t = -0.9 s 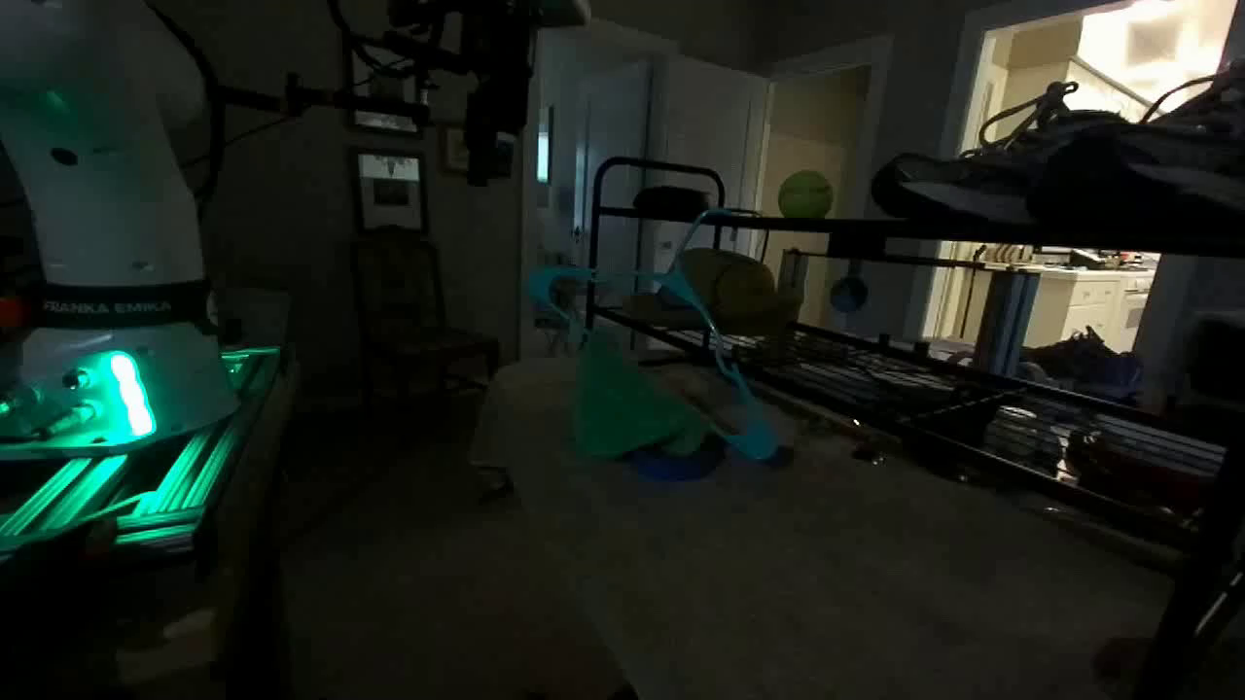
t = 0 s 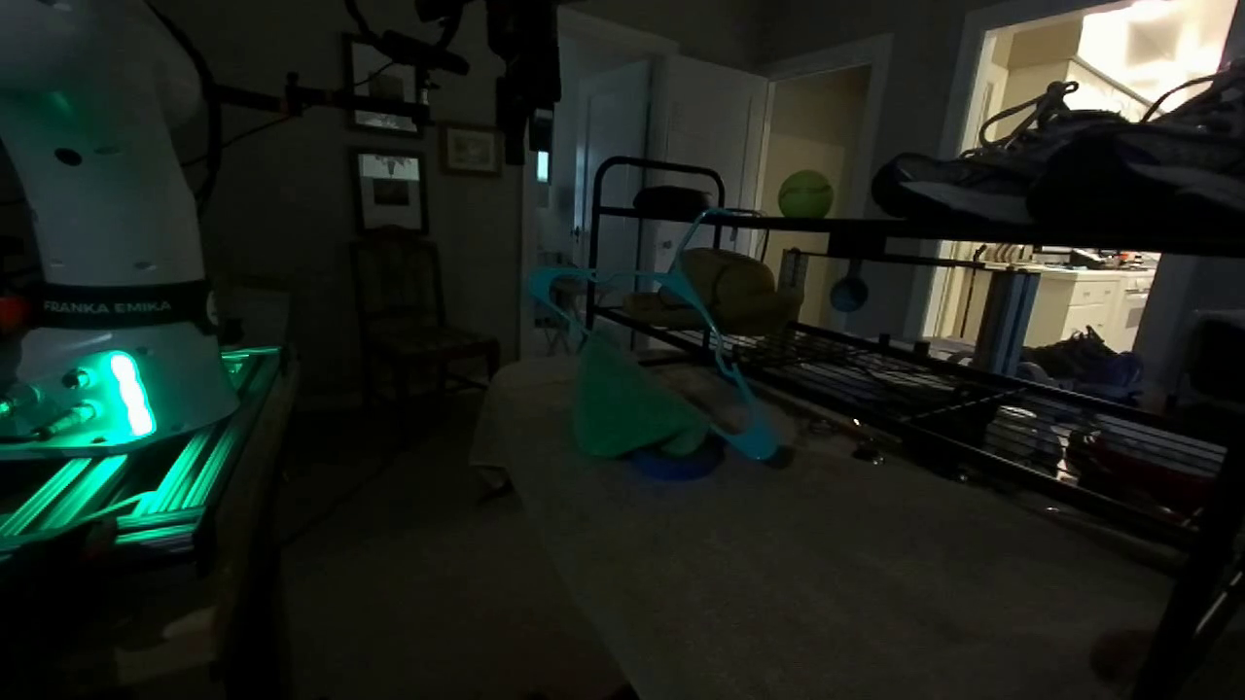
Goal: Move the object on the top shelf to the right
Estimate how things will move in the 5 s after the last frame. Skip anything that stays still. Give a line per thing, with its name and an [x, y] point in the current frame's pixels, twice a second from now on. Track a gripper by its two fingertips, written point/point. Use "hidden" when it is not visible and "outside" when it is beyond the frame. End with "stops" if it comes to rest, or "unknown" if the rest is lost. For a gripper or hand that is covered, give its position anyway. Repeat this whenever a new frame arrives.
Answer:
gripper: [541, 152]/[516, 166] [599, 149]/[578, 155] [642, 129]/[639, 129] [664, 127]/[664, 127] [664, 134]/[664, 133] [661, 139]/[661, 138] [660, 153]/[660, 153] [668, 167]/[668, 167] [677, 177]/[678, 177] stops

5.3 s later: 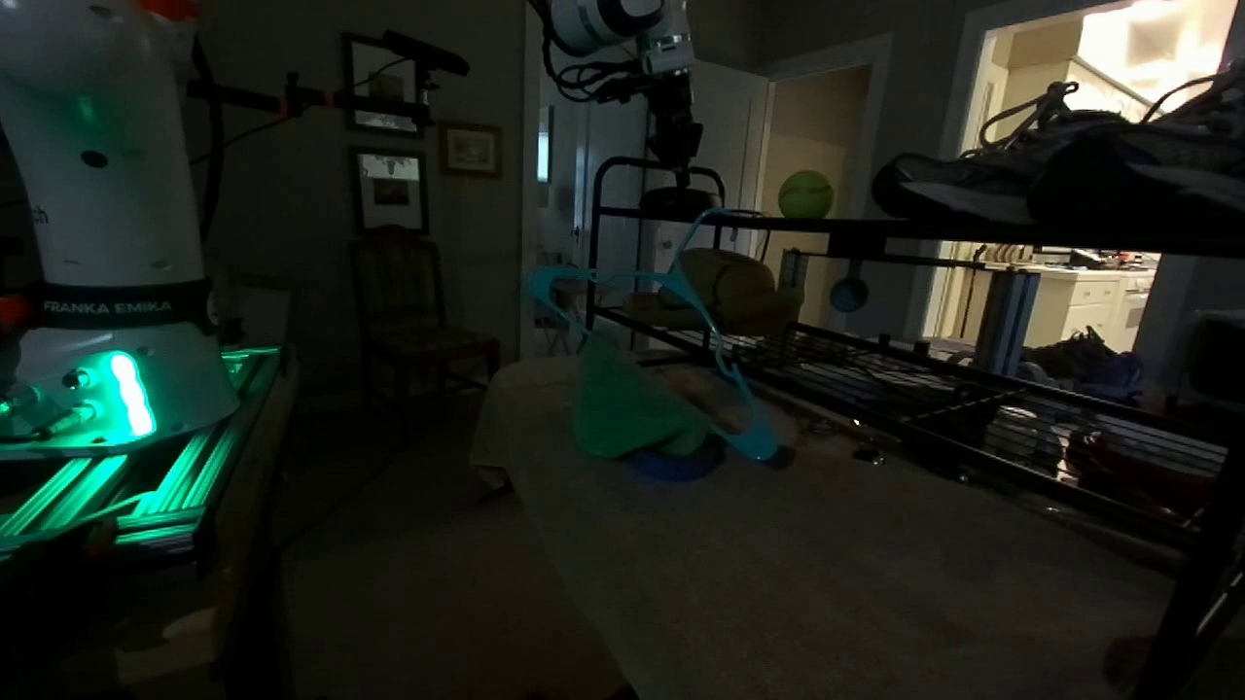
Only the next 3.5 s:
gripper: [684, 185]/[684, 185] [689, 186]/[689, 186] [694, 187]/[695, 187] [692, 185]/[692, 185] [686, 185]/[686, 185] [675, 175]/[675, 175] [657, 145]/[660, 144] [595, 80]/[605, 85]

